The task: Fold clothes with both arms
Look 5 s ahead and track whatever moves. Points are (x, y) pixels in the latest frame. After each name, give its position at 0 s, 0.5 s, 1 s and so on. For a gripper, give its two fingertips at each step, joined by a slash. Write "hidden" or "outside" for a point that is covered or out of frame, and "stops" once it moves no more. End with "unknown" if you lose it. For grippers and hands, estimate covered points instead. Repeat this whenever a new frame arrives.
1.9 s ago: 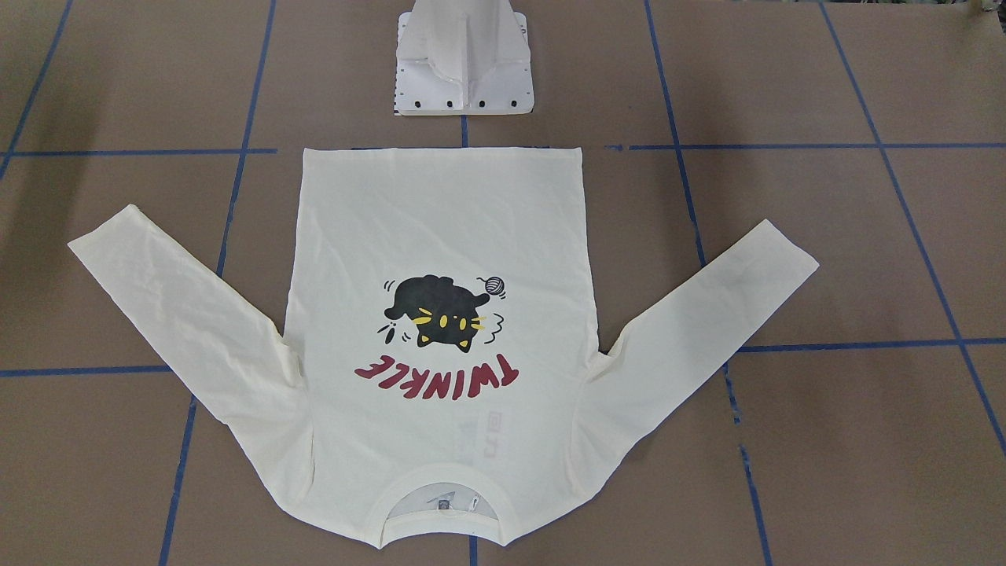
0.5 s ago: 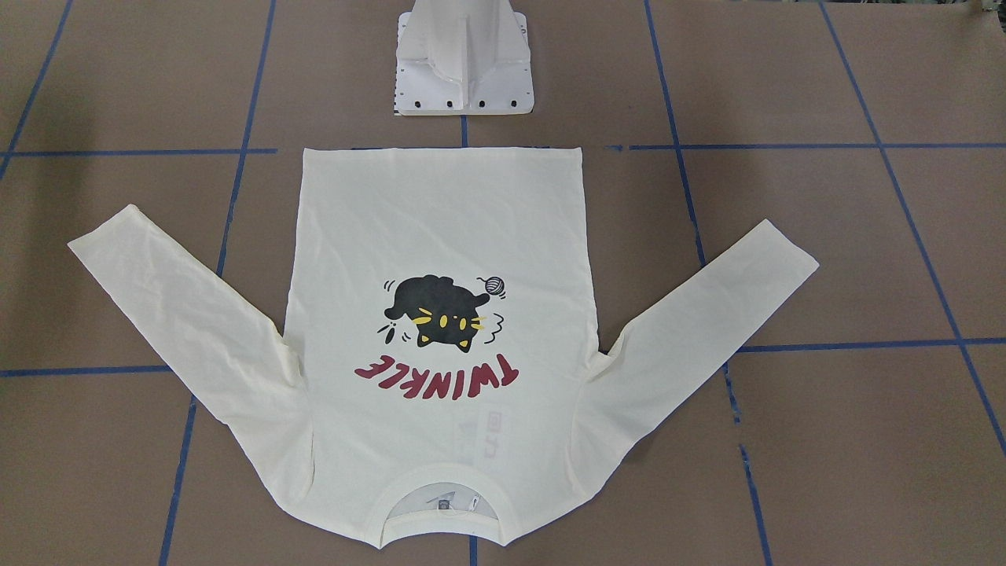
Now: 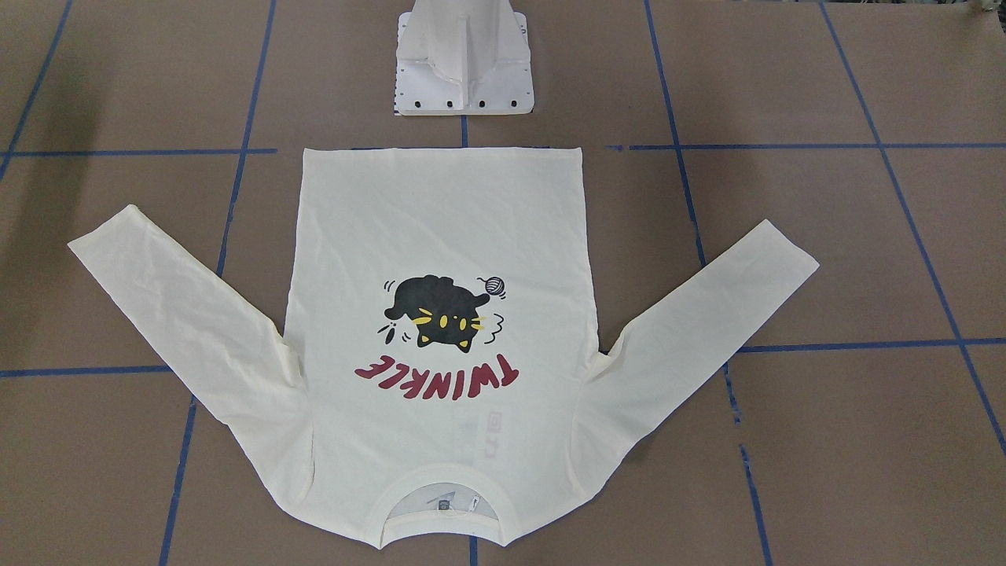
cream long-sleeve shirt with cat print: (442, 344) (442, 344) (442, 344) (442, 344) (442, 344) (442, 344) (444, 344) (445, 344) (454, 346) (465, 348) (473, 349)
robot's right gripper: outside outside (77, 234)/(30, 238) (89, 243)/(55, 246) (86, 247)/(58, 249) (88, 247)/(68, 249) (88, 246)/(87, 246) (125, 245)/(124, 245) (198, 289)/(198, 289) (303, 346)/(302, 346) (466, 380)/(465, 380)

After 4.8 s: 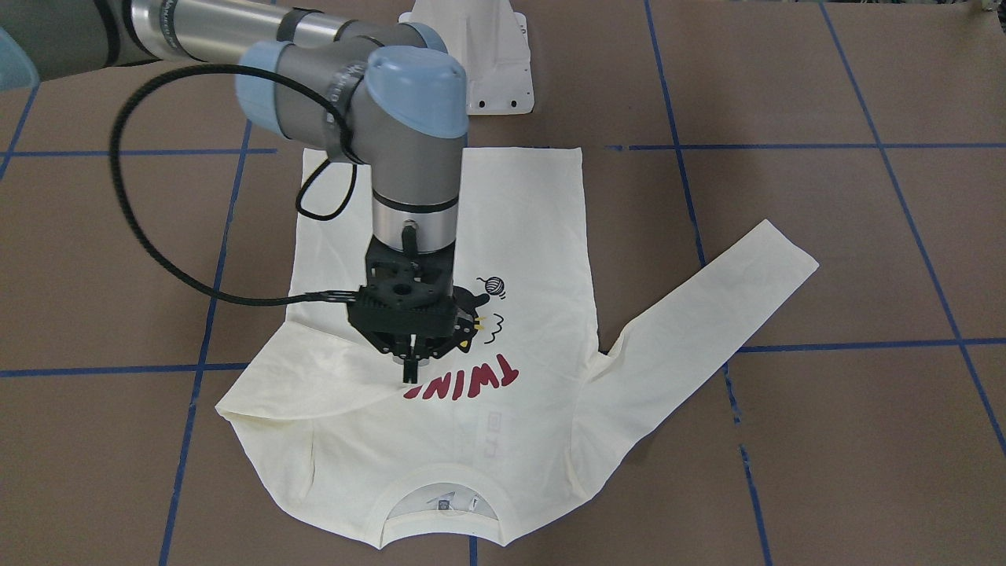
robot's left gripper: outside outside outside outside outside outside/(1004, 177) (904, 230)/(844, 208) (832, 229)/(779, 212) (812, 233)/(768, 220) (798, 232)/(758, 218) (791, 234)/(756, 221)
robot's right gripper: (412, 378)/(411, 378) (522, 363)/(521, 363) (576, 348)/(576, 348) (609, 344)/(587, 341) (610, 365)/(540, 354) (489, 380)/(410, 380) (282, 373)/(198, 388) (145, 311)/(61, 326) (97, 274)/(13, 292) stops

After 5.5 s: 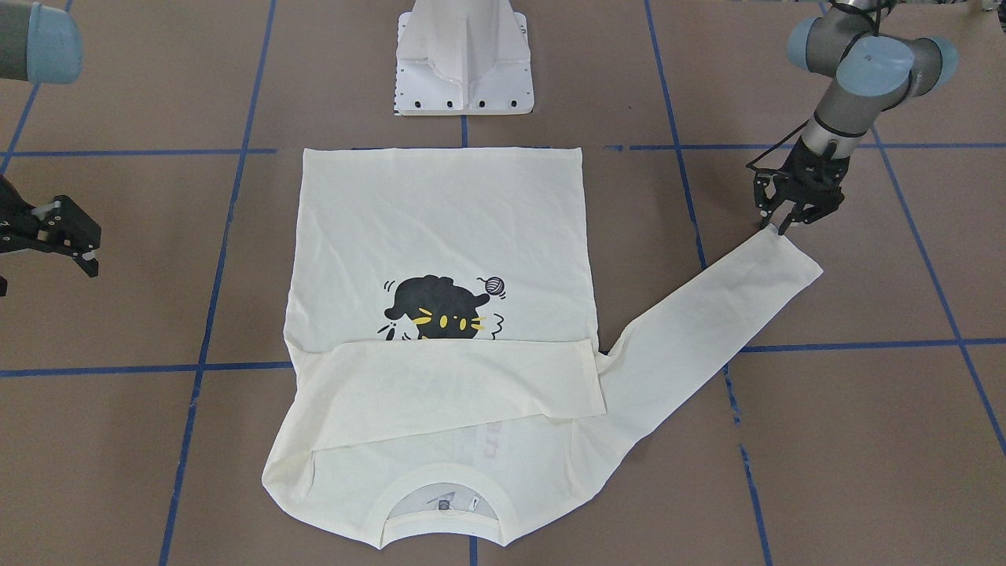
cream long-sleeve shirt with cat print: (479, 347) (479, 348) (478, 349) (475, 351) (462, 350) (450, 349) stops
robot's left gripper: (784, 235)/(757, 225) (768, 231)/(768, 231) (771, 249)/(770, 249) (742, 297)/(741, 296) (647, 359)/(646, 359) (462, 387)/(461, 387) (358, 340)/(357, 340) (352, 329)/(331, 320) (436, 337)/(373, 311) (568, 315)/(506, 290) (617, 258)/(557, 238)
robot's right gripper: (93, 272)/(9, 290) (93, 272)/(9, 290) (86, 272)/(2, 289) (77, 271)/outside (71, 272)/outside (69, 272)/outside (67, 273)/outside (69, 275)/outside (109, 291)/(27, 313) (188, 288)/(115, 307) (222, 236)/(157, 245)

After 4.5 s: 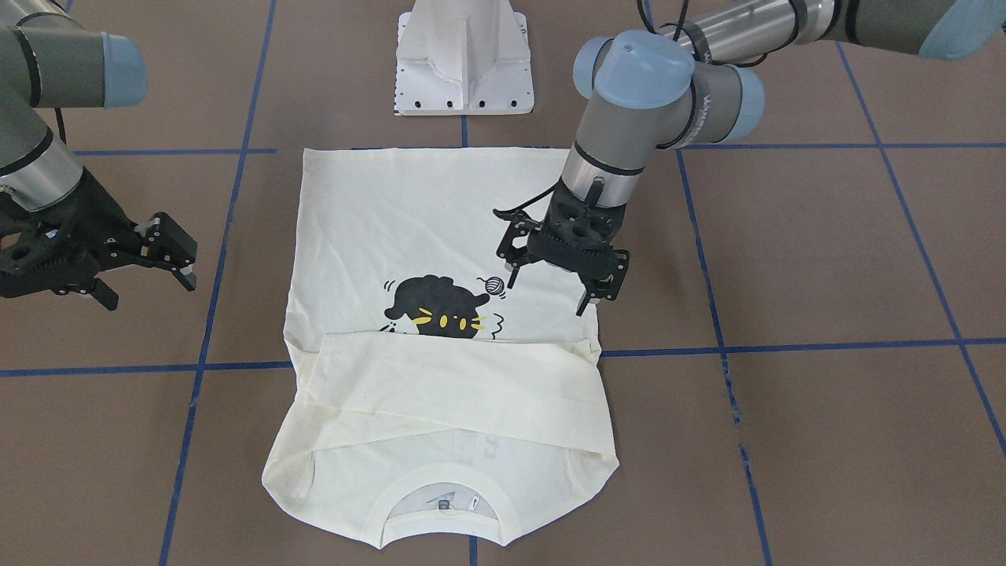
robot's left gripper: (574, 312)/(512, 286) (616, 254)/(557, 234) (613, 210)/(562, 196) (590, 180)/(560, 177) (585, 164)/(563, 162) (584, 156)/(564, 155) (573, 154)/(571, 154) stops
robot's right gripper: (191, 287)/(118, 305) (224, 230)/(161, 239) (263, 179)/(213, 182) (297, 154)/(254, 153) (303, 153)/(259, 150) (303, 153)/(259, 150) (303, 153)/(259, 150) (303, 153)/(259, 150) (307, 152)/(269, 148) (320, 161)/(290, 155) (322, 159)/(295, 154)

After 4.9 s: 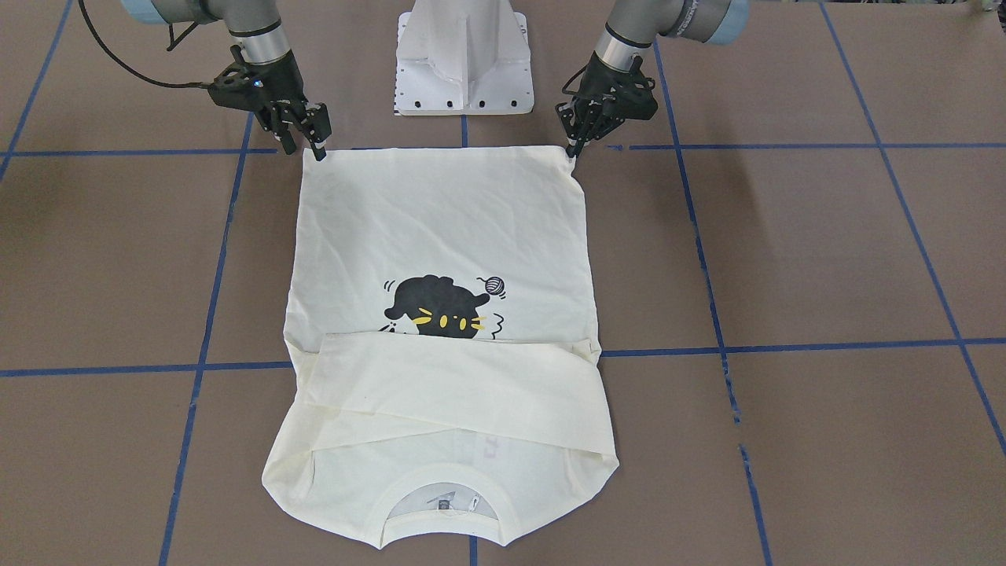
cream long-sleeve shirt with cat print: (445, 347) (445, 347) (445, 347) (442, 340) (445, 276) (448, 243) (448, 276) (448, 309) (448, 332) stops
robot's left gripper: (570, 158)/(570, 158) (572, 159)/(571, 159) (573, 160)/(572, 160) (573, 144)/(572, 144) (592, 46)/(591, 46) (602, 61)/(601, 61) (630, 168)/(629, 168) (648, 268)/(647, 268) (637, 347)/(636, 347) (615, 357)/(614, 357) (626, 346)/(599, 342)
robot's right gripper: (322, 160)/(294, 154) (321, 156)/(304, 152) (313, 154)/(312, 154) (307, 128)/(306, 128) (292, 55)/(291, 55) (287, 63)/(286, 63) (276, 153)/(274, 152) (265, 250)/(264, 250) (276, 336)/(274, 335) (282, 368)/(281, 368) (307, 370)/(278, 363)

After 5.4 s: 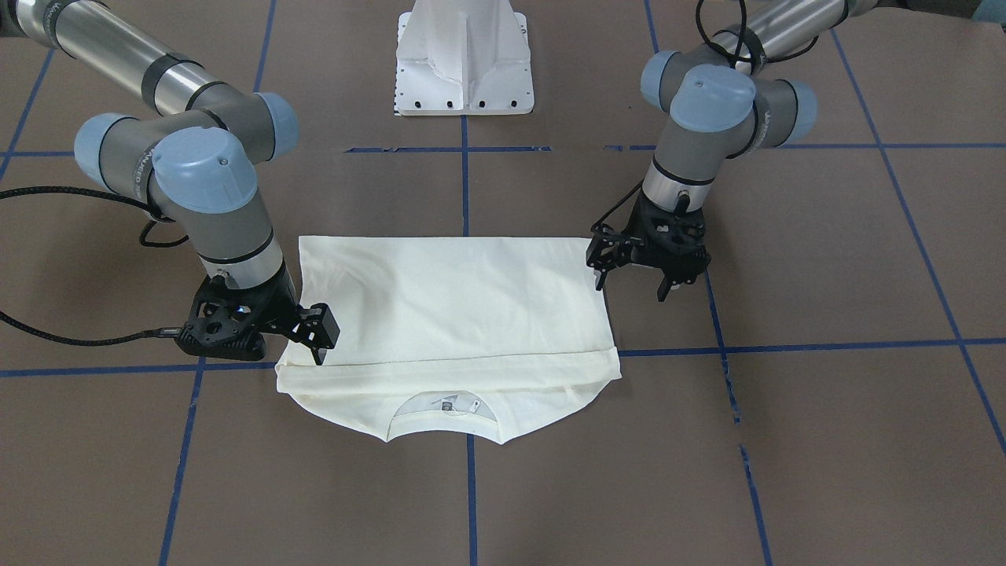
cream long-sleeve shirt with cat print: (451, 330) (451, 330) (451, 330) (451, 330) (452, 330) (453, 330) (491, 352) (534, 379) (543, 389) (552, 399) (558, 406)
robot's left gripper: (655, 301)/(599, 291) (625, 253)/(585, 245) (609, 255)/(583, 251) (599, 253)/(580, 250) (595, 250)/(580, 248) (590, 247)/(589, 247) (660, 315)/(659, 315) (696, 448)/(695, 447) (725, 489)/(709, 486) (750, 461)/(686, 445) (748, 457)/(685, 442)
robot's right gripper: (318, 361)/(259, 354) (319, 359)/(255, 354) (320, 358)/(256, 353) (318, 359)/(255, 354) (317, 359)/(254, 354) (318, 359)/(255, 354) (320, 359)/(257, 354) (322, 358)/(259, 353) (348, 352)/(286, 347) (416, 363)/(365, 351) (432, 371)/(397, 362)

